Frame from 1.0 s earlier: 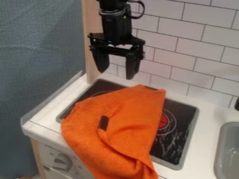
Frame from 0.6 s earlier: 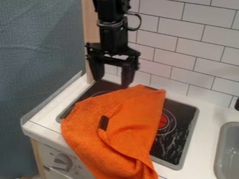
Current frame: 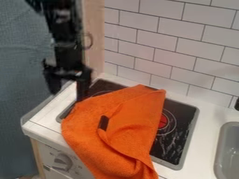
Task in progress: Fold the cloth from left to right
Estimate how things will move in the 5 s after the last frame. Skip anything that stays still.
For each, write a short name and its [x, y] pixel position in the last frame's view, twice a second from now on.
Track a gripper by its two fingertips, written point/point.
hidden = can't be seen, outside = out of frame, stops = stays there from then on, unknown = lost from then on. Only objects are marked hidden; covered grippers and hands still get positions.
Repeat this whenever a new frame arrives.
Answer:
orange cloth: [117, 133] [117, 133] [116, 132] [112, 131] [109, 130] [106, 125] [113, 128] [118, 132] [119, 135] stops
black robot gripper: [54, 94]/[81, 102] [50, 111]/[74, 116] [56, 116]/[76, 120] [61, 115]/[73, 118] [64, 116]/[71, 118] [69, 102]/[74, 104] [100, 93]/[106, 94] [123, 102]/[129, 103] [128, 113]/[137, 117] [124, 107]/[140, 112] [122, 96]/[146, 102]

